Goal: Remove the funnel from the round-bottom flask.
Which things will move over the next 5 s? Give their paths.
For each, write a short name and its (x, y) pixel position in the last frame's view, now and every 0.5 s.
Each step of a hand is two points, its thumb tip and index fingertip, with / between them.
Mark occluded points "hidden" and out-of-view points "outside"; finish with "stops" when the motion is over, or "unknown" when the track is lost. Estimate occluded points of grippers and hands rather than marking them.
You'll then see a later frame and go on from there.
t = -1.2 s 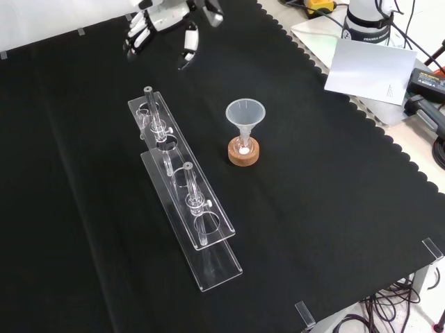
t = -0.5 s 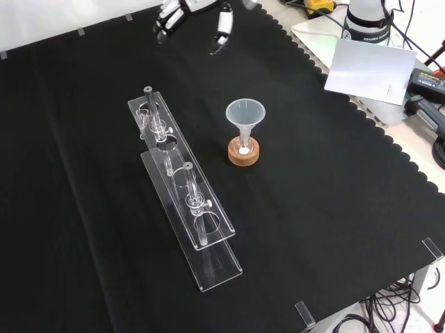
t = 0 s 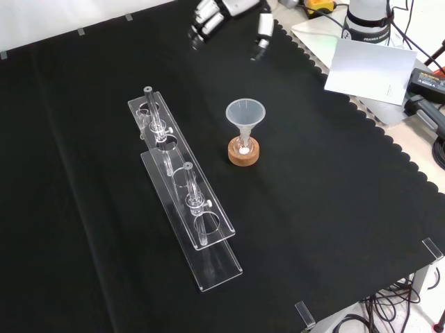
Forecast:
translucent plastic funnel: (245, 117) (245, 117) (245, 117) (245, 117) (245, 117) (245, 117) (245, 117) (245, 117) (245, 114) (248, 111) (249, 99)
white five-fingered robot hand: (254, 60)/(197, 48) (267, 73)/(207, 65) (281, 86)/(218, 81) (285, 97)/(222, 96) (283, 107)/(222, 109) (280, 116)/(220, 122) (275, 121)/(218, 128) (270, 121)/(218, 128) (267, 119)/(220, 123) (269, 116)/(223, 120) (270, 105)/(223, 106)

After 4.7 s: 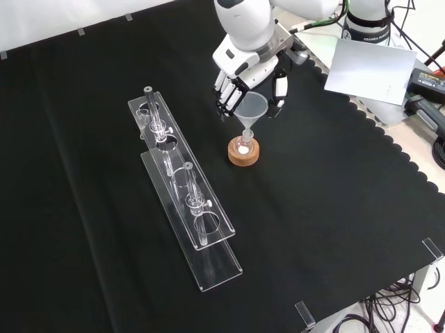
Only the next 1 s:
translucent plastic funnel: (249, 110) (249, 91) (249, 72)
white five-fingered robot hand: (270, 116)/(224, 119) (270, 98)/(222, 98) (270, 80)/(220, 76)

